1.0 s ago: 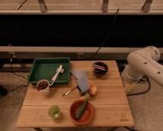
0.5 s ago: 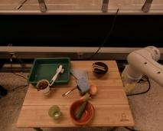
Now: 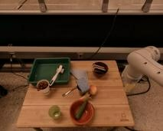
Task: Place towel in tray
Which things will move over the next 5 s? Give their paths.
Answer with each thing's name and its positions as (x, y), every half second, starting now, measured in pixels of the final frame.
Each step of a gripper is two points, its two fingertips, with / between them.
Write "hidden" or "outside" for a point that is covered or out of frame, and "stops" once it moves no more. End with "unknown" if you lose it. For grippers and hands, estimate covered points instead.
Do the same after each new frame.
robot's right gripper: (125, 93)/(121, 78) (125, 93)/(121, 78) (125, 93)/(121, 78) (123, 90)/(118, 76) (112, 75)/(107, 63) (99, 68)/(94, 57) (91, 71)/(85, 60) (86, 75)/(80, 65) (84, 78)/(77, 68) (82, 77)/(75, 68) (81, 78)/(75, 69)

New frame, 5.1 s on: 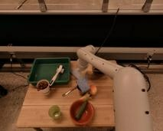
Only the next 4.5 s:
gray towel: (80, 74) (79, 74) (80, 72) (80, 71) (79, 67) (73, 63) (64, 65) (59, 68) (58, 69) (58, 69)
robot's right gripper: (82, 78)/(75, 69) (82, 79)/(76, 71) (80, 76)/(79, 74) (81, 72)/(80, 71) (81, 65)/(80, 64) (74, 61)/(74, 60) (66, 63)/(65, 62) (61, 69)/(57, 64) (62, 70)/(56, 64) (62, 70)/(56, 64)

